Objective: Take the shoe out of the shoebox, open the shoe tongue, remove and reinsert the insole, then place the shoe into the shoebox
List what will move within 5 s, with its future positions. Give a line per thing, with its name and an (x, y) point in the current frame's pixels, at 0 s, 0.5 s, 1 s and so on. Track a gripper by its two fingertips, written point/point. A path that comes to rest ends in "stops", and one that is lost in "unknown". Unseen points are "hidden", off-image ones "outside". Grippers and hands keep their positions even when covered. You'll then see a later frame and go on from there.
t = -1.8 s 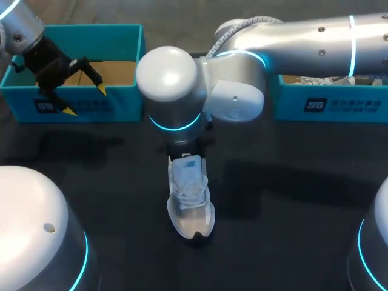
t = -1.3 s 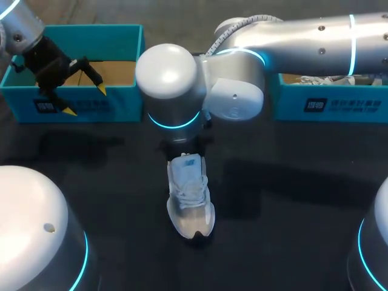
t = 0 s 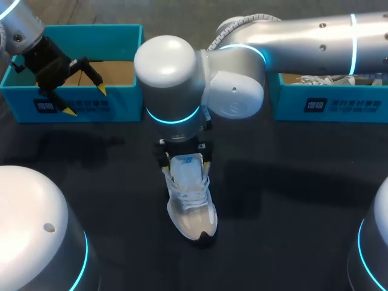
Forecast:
robot's right gripper: (171, 167)/(202, 164) (171, 168)/(203, 164) (176, 166)/(197, 163) (180, 170)/(190, 169) (182, 167)/(192, 165) (177, 162)/(188, 160) (164, 154)/(187, 142) (160, 153)/(181, 129) (169, 154)/(181, 127) (171, 151)/(171, 121) (172, 147)/(171, 119)

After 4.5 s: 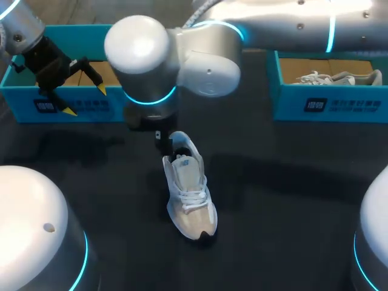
white and beige sneaker: (190, 187) (190, 187) (190, 187) (190, 187) (190, 187) (189, 186) (188, 179) (197, 156) (223, 120) (240, 112) (266, 92)
robot's right gripper: (171, 151)/(171, 121) (172, 147)/(171, 119) (179, 149)/(175, 122) (179, 150)/(174, 124) (181, 153)/(175, 128) (181, 149)/(177, 135) (179, 141)/(178, 137) (194, 113)/(194, 109) (218, 74)/(218, 70) (233, 67)/(233, 62) (255, 51)/(254, 47)

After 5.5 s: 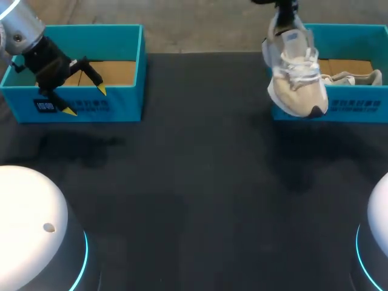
white and beige sneaker: (295, 69) (322, 50) (343, 35) (345, 34) (355, 30) (363, 25) (360, 21) (347, 22) (342, 26) (337, 31) (333, 35)
robot's right gripper: (283, 26)/(282, 22) (318, 1)/outside outside outside outside outside outside outside (385, 7)/outside (386, 20)/outside (382, 31)/(387, 30)

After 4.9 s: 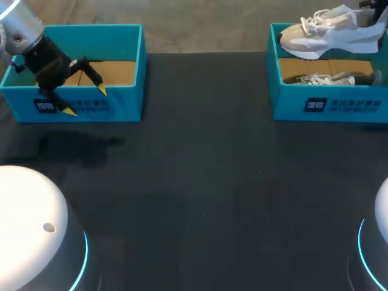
white and beige sneaker: (333, 34) (333, 37) (335, 33) (335, 27) (335, 31) (335, 35) (333, 40) (331, 45) (330, 48) (329, 52) (327, 57)
robot's right gripper: (382, 30)/(387, 29) (381, 35)/(386, 34) (384, 27)/outside (384, 23)/outside (385, 25)/outside (380, 31)/(385, 30) (379, 36)/(383, 35) (377, 43)/(382, 42) (376, 46)/(380, 46) (372, 55)/(377, 54) (367, 61)/(372, 60)

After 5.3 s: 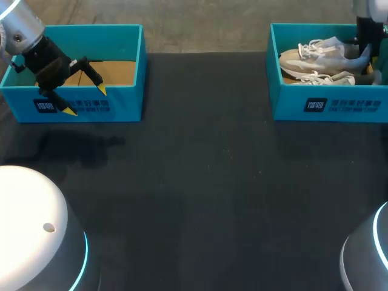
robot's left gripper: (104, 94)/(78, 112) (104, 94)/(78, 112) (104, 94)/(78, 112) (104, 94)/(78, 112) (104, 94)/(78, 112) (104, 94)/(78, 112) (104, 94)/(78, 112) (104, 94)/(78, 112) (99, 81)/(75, 103) (80, 63)/(61, 89) (72, 62)/(66, 87)
robot's right gripper: (367, 63)/(371, 62) (358, 62)/(380, 60) (356, 48)/(385, 46) (359, 29)/outside (352, 16)/(385, 17) (336, 30)/(370, 33) (321, 55)/(356, 58) (314, 65)/(349, 67) stops

